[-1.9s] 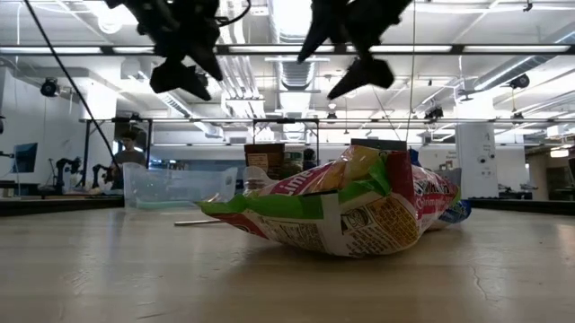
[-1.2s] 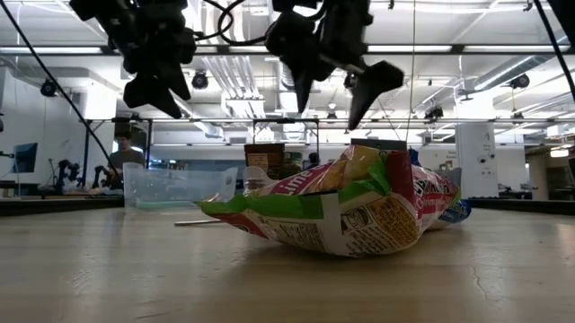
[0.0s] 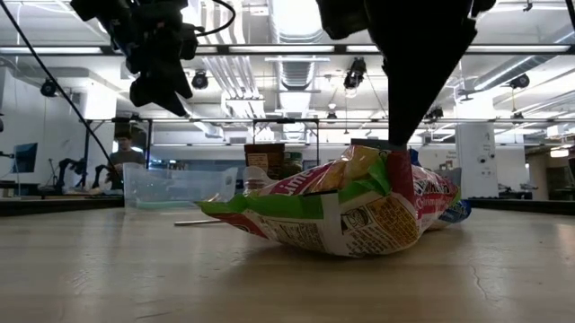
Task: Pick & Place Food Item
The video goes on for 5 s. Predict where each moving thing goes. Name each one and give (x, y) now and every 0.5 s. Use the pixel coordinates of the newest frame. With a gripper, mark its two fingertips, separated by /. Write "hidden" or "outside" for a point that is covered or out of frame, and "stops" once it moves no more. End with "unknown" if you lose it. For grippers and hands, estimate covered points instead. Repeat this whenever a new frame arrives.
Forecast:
blue and white snack bag: (424, 194) (424, 195) (422, 196) (426, 193) (377, 136) (366, 95) (382, 117) (398, 138) (402, 164) hidden hidden
robot's right gripper: (400, 146)/(401, 143) (400, 171)/(403, 161) (414, 194)/(415, 187) (406, 183)/(406, 183) (381, 101)/(381, 101) (368, 56)/(368, 56) (392, 70)/(392, 70) (397, 115)/(397, 115) (404, 141)/(404, 141) (409, 157)/(409, 157) (399, 152)/(399, 152)

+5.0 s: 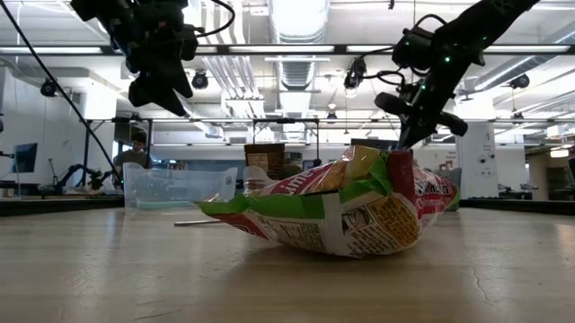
metal utensil: (241, 221) (241, 221) (241, 221) (241, 221) (241, 221) (241, 221) (241, 221) (241, 221) (241, 221) (252, 190) (270, 138)
robot's left gripper: (184, 115)/(190, 98) (184, 115)/(189, 98) (182, 115)/(188, 97) (178, 117)/(184, 99) (165, 112)/(162, 89) (209, 111)/(202, 94) (264, 165)/(257, 159) (283, 196)/(277, 196) (282, 221)/(280, 222) (282, 233)/(282, 233) (274, 194)/(274, 194)
robot's right gripper: (399, 152)/(399, 152) (393, 156)/(394, 156) (378, 147)/(394, 155) (385, 136)/(403, 144) (373, 103)/(389, 114) (363, 59)/(381, 77) (367, 32)/(384, 55) (385, 38)/(399, 59) (396, 36)/(408, 59) (399, 26)/(411, 51) (401, 22)/(412, 47)

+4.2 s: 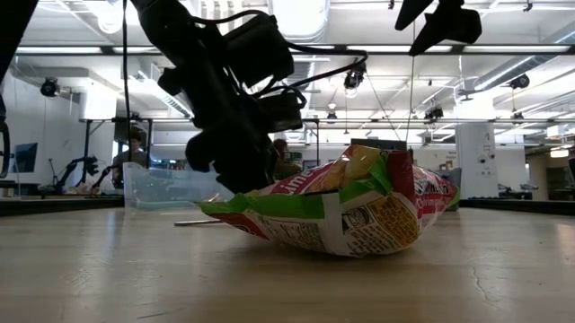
metal utensil: (241, 221) (259, 169) (278, 117) (252, 128) (216, 155) (185, 178) (180, 186) (177, 195) stops
robot's left gripper: (283, 221)/(280, 223) (281, 229)/(281, 230) (276, 143)/(276, 143) (232, 107)/(232, 107) (192, 161)/(192, 161) (186, 182)/(186, 182) (181, 195)/(181, 195) (182, 198)/(184, 197) (181, 199)/(189, 197) (189, 173)/(207, 164) (208, 135)/(232, 117)
robot's right gripper: (398, 31)/(410, 55) (400, 25)/(411, 50) (401, 20)/(412, 45) (403, 15)/(412, 40) stops

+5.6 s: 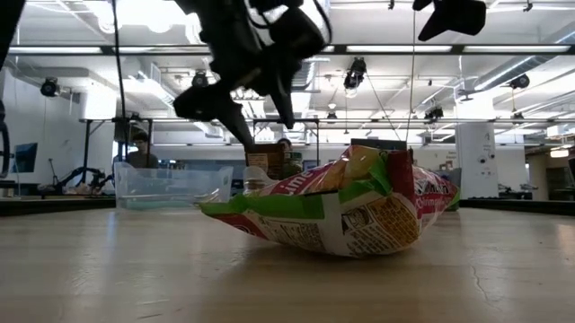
gray-handled spoon: hidden hidden hidden hidden (265, 224) (247, 224) (250, 221) (253, 221) (249, 222) (245, 223) (229, 202)
robot's left gripper: (251, 148)/(287, 127) (253, 204)/(294, 194) (258, 218)/(289, 215) (279, 217)/(302, 213) (269, 233)/(282, 232) (255, 230)/(255, 230) (258, 206)/(259, 206) (240, 203)/(253, 200) (209, 221)/(239, 221) (204, 248)/(207, 248) (216, 220)/(219, 220)
robot's right gripper: (415, 11)/(420, 39) (427, 20)/(428, 46) (439, 27)/(439, 51) (444, 31)/(444, 54) (446, 31)/(445, 54) (446, 31)/(446, 54) (446, 31)/(445, 54) (446, 31)/(446, 54) (446, 31)/(445, 54) (449, 28)/(448, 52) (452, 25)/(450, 50)

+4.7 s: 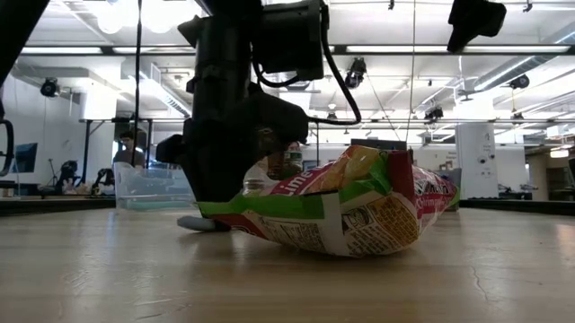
gray-handled spoon: (243, 223) (220, 188) (197, 153) (177, 143) (165, 169) (165, 188) (164, 193) stops
robot's left gripper: (207, 243)/(210, 244) (223, 199)/(225, 198) (210, 127)/(212, 126) (159, 148)/(160, 148) (152, 175)/(153, 175) (157, 198)/(158, 198) (157, 200)/(158, 200) (147, 201)/(154, 201) (156, 180)/(170, 177) (209, 124)/(222, 109) (181, 139)/(187, 127)
robot's right gripper: (452, 26)/(450, 50) (452, 25)/(450, 50) (446, 26)/(446, 50) (437, 29)/(445, 52) (434, 30)/(447, 53) (432, 31)/(446, 54) (432, 31)/(446, 54) (432, 32)/(446, 55) (432, 32)/(447, 55) (359, 40)/(375, 64) (280, 73)/(293, 86)

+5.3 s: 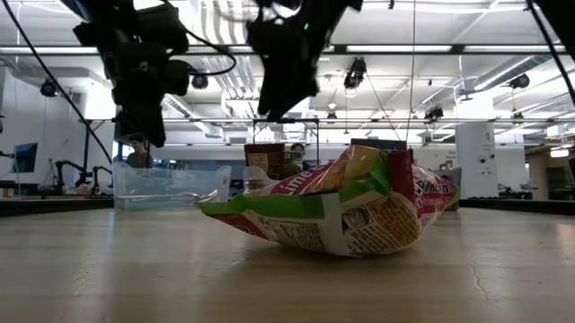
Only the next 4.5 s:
clear plastic bottle: (271, 181) (271, 181) (271, 182) (272, 183) (271, 183) (269, 182) (266, 185) (262, 189) (260, 189) (258, 187)
robot's left gripper: (161, 147)/(162, 142) (151, 144)/(151, 142) (151, 143)/(151, 141) (151, 143)/(151, 141) (151, 143)/(151, 141) (151, 143)/(151, 141) (149, 143)/(149, 141) (148, 143)/(149, 141) stops
robot's right gripper: (260, 115)/(269, 121) (245, 171)/(254, 169) (249, 178)/(258, 177) (250, 187)/(259, 184) (253, 189)/(260, 187) (252, 187)/(255, 186) (250, 188)/(254, 188) (249, 199)/(256, 195) (235, 186)/(242, 183) (223, 182)/(232, 179)

